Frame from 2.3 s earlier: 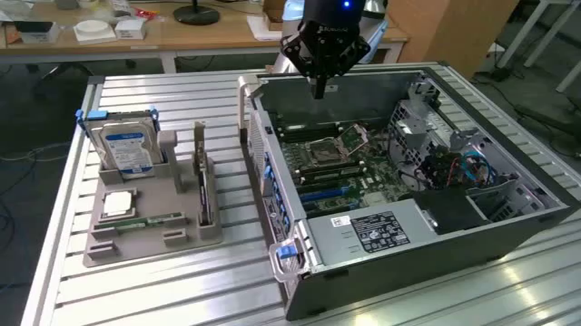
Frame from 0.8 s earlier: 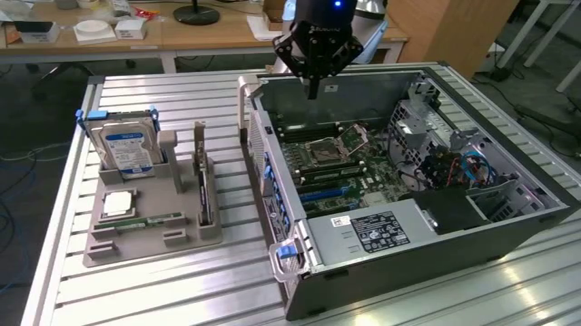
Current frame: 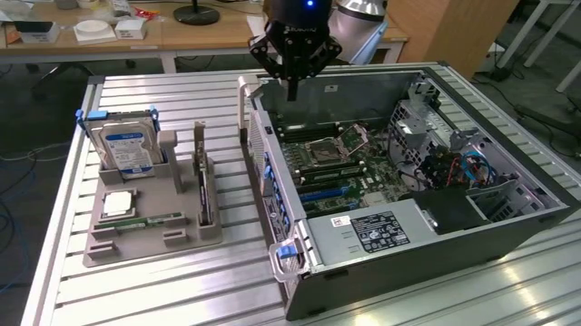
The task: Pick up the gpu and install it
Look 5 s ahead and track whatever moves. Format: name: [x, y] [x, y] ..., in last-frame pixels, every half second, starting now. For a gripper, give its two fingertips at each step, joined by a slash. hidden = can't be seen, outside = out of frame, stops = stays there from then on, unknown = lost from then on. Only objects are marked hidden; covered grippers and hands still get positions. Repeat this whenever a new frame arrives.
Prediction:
gripper: [289, 99]/[289, 99] [276, 101]/[276, 101] [263, 102]/[262, 102] [248, 104]/[248, 104] [232, 107]/[232, 107] [217, 109]/[217, 109] [201, 112]/[201, 112] [188, 113]/[188, 113] stops

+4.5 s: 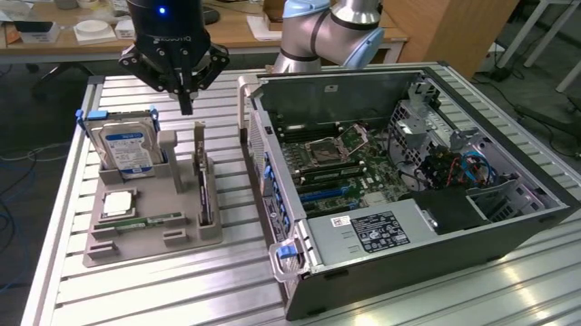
gripper: [188, 113]/[188, 113] [188, 113]/[188, 113] [192, 113]/[183, 114] [198, 113]/[175, 114] [199, 115]/[171, 118] [200, 121]/[173, 124] [201, 127]/[174, 130] [207, 132]/[181, 135] [208, 137]/[183, 140] [209, 142]/[184, 146] [210, 148]/[185, 151]

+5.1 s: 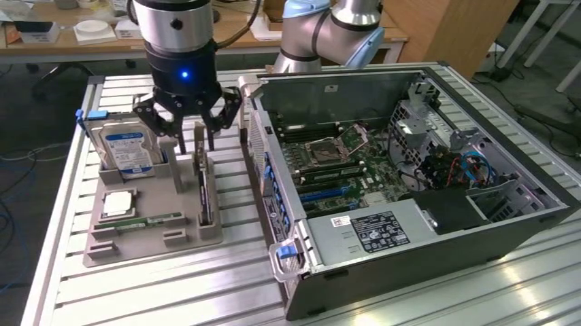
gripper: [210, 149]/[185, 152] [211, 153]/[186, 156] [211, 158]/[187, 161] [212, 163]/[188, 166] [213, 170]/[189, 173] [213, 175]/[190, 179] [214, 180]/[191, 182] [215, 183]/[192, 185] [215, 187]/[192, 188] stops

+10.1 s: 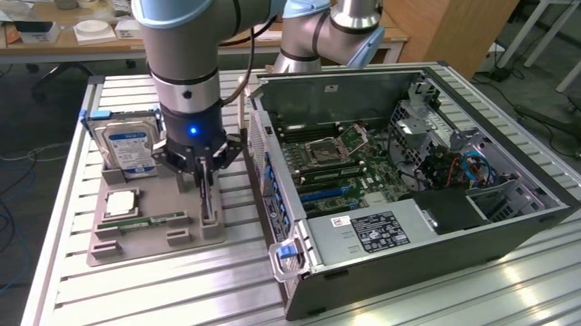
graphics card: [204, 173] [204, 167] [203, 159] [202, 150] [201, 142] [200, 134] [198, 125] [197, 116] [197, 111] [199, 106] [202, 101]
gripper: [209, 183]/[199, 184] [209, 177]/[199, 178] [209, 169]/[198, 170] [208, 160]/[197, 161] [207, 152]/[196, 154] [206, 144]/[195, 145] [205, 134]/[194, 135] [204, 123]/[192, 124] [204, 117]/[191, 119] [204, 110]/[192, 111] [211, 106]/[198, 107]

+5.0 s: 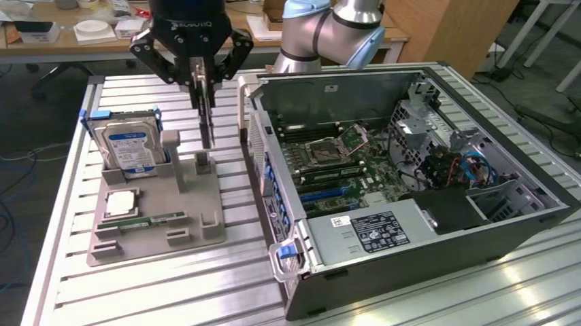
graphics card: [202, 101] [218, 99] [234, 98] [249, 98] [262, 99] [276, 101] [289, 102] [302, 102] [310, 103] [318, 104] [330, 103]
gripper: [211, 106]/[198, 107] [225, 105]/[213, 106] [241, 103]/[229, 104] [255, 102]/[244, 103] [267, 102]/[255, 103] [277, 102]/[266, 103] [291, 101]/[281, 102] [305, 101]/[295, 102] [312, 102]/[302, 103] [319, 103]/[309, 104] [332, 102]/[323, 103]

